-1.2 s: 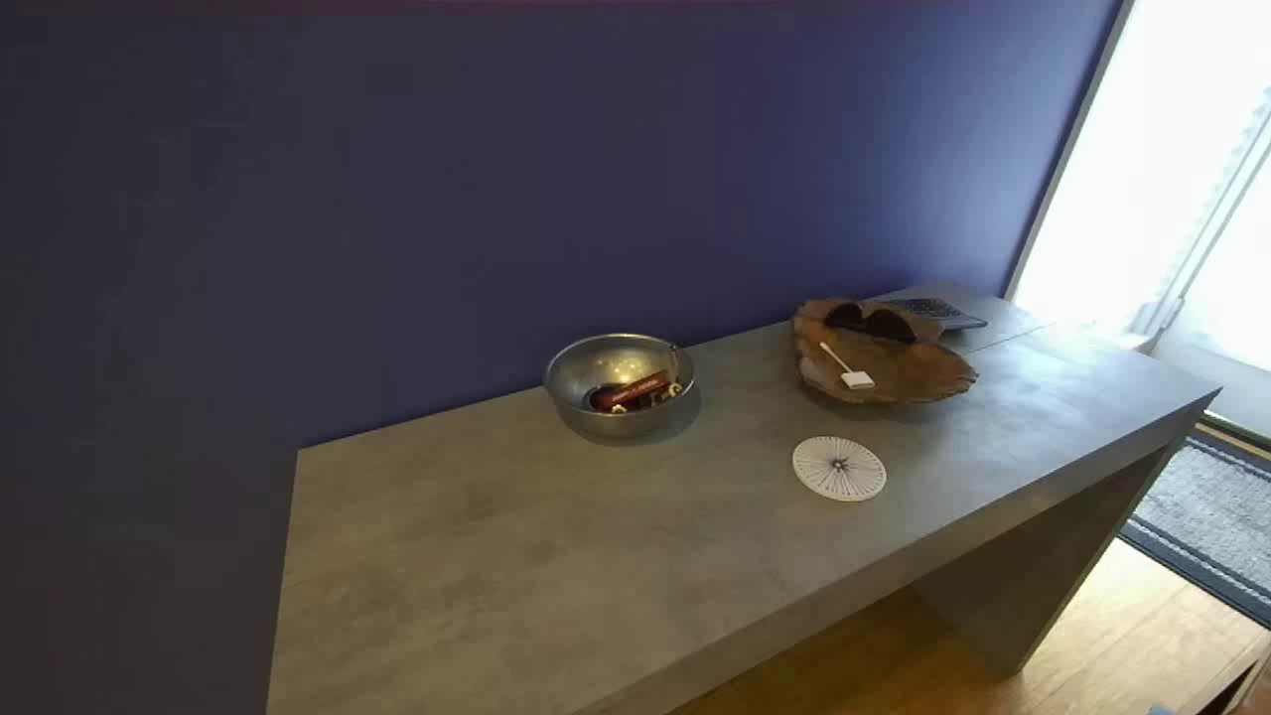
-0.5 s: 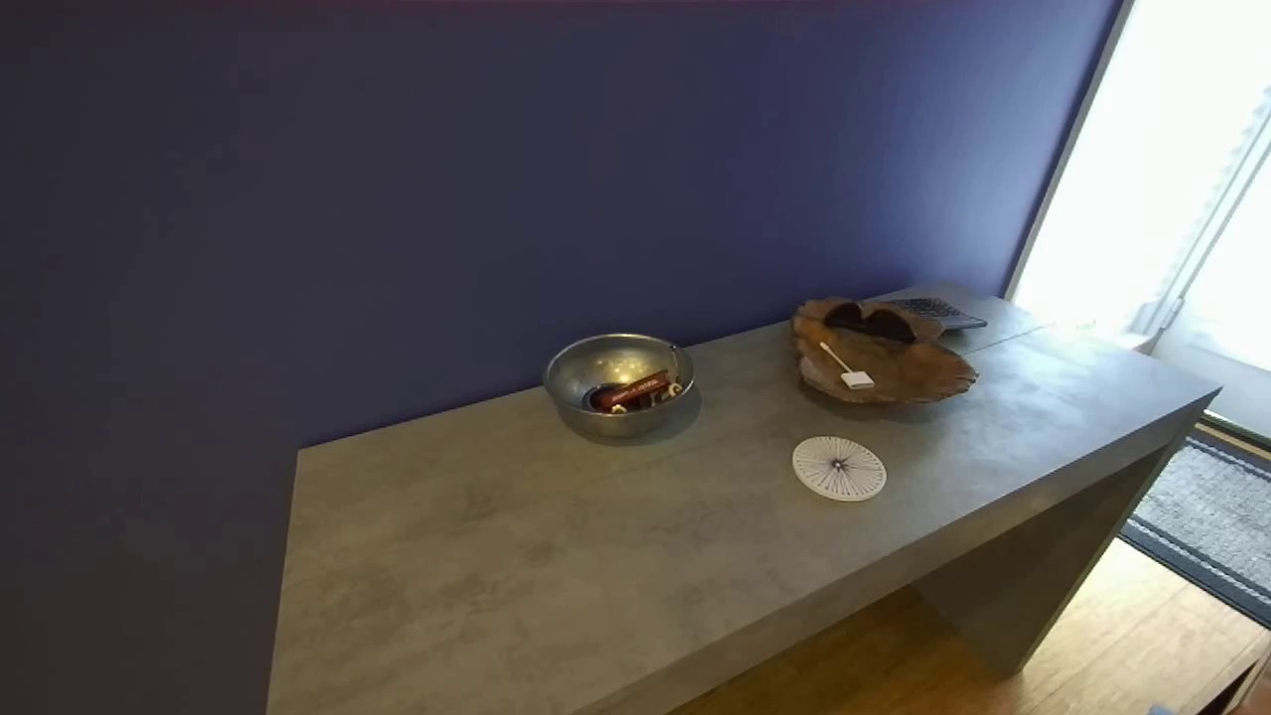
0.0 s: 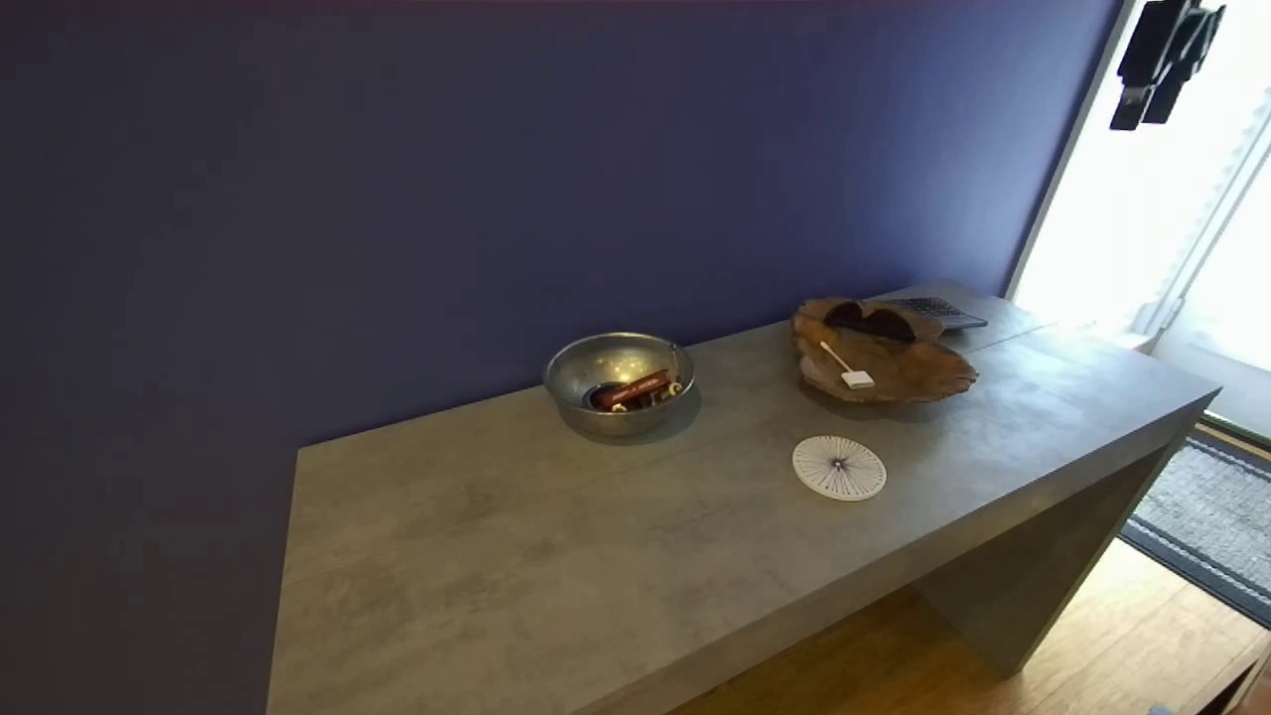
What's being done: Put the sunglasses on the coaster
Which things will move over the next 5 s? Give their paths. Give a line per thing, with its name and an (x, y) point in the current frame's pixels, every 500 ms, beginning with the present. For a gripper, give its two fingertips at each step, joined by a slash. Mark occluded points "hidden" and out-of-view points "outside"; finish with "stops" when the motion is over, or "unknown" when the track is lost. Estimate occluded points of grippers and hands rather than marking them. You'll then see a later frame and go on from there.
dark sunglasses: (870, 322) (870, 322) (870, 322) (870, 322) (870, 322) (870, 322) (868, 321) (856, 318) (843, 312) (869, 314) (857, 281)
gripper: (1150, 126)/(1120, 134) (1105, 215)/(1077, 236) (1000, 225)/(967, 240) (953, 291)/(921, 307) (922, 274)/(895, 291) (895, 289)/(878, 308) (883, 311)/(877, 318) (874, 318)/(871, 321) (861, 319)/(859, 321) (894, 328)/(894, 332) (857, 274)/(857, 279)

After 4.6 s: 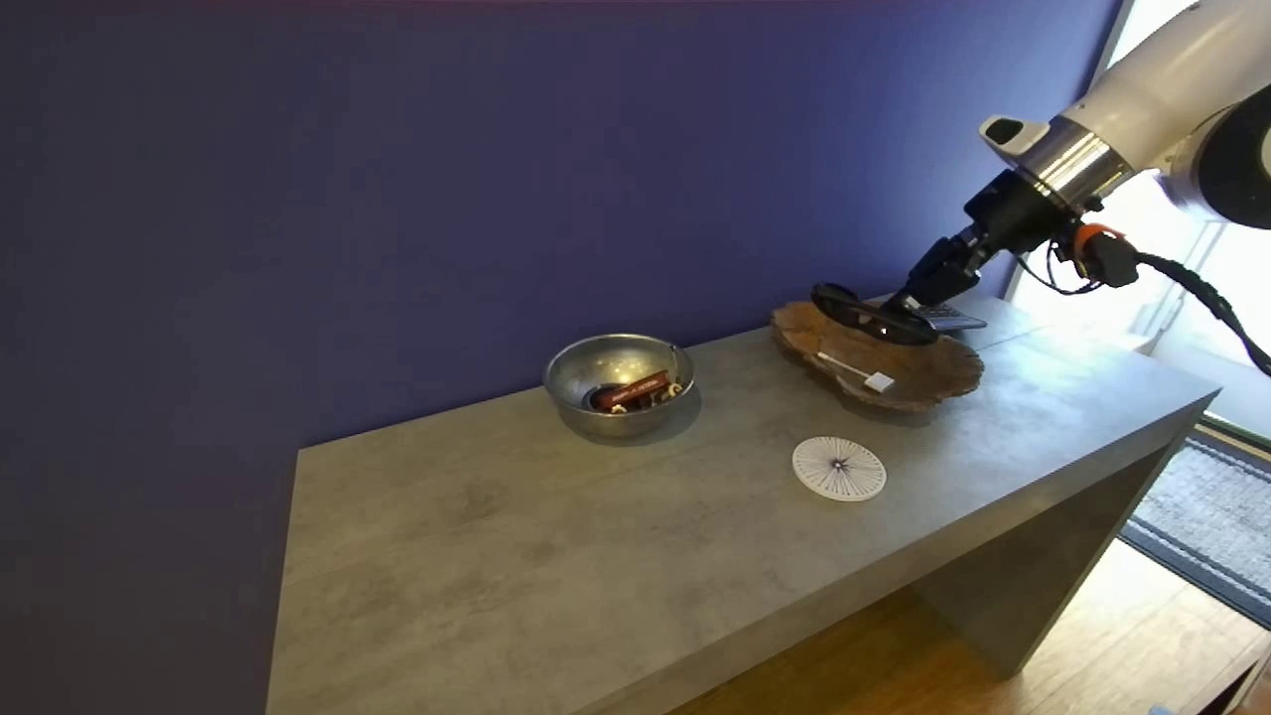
dark sunglasses: (874, 314) (852, 272) (875, 328) (909, 408) (905, 411) (898, 409) (850, 443) (830, 435) (840, 435) (850, 434) (852, 432)
gripper: (885, 316)/(885, 320) (859, 269)/(859, 274) (889, 313)/(890, 319) (914, 396)/(918, 403) (909, 404)/(913, 411) (901, 398)/(905, 406) (855, 432)/(858, 440) (835, 425)/(837, 433) (852, 432)/(856, 440) (854, 421)/(857, 429) (854, 419)/(858, 427)

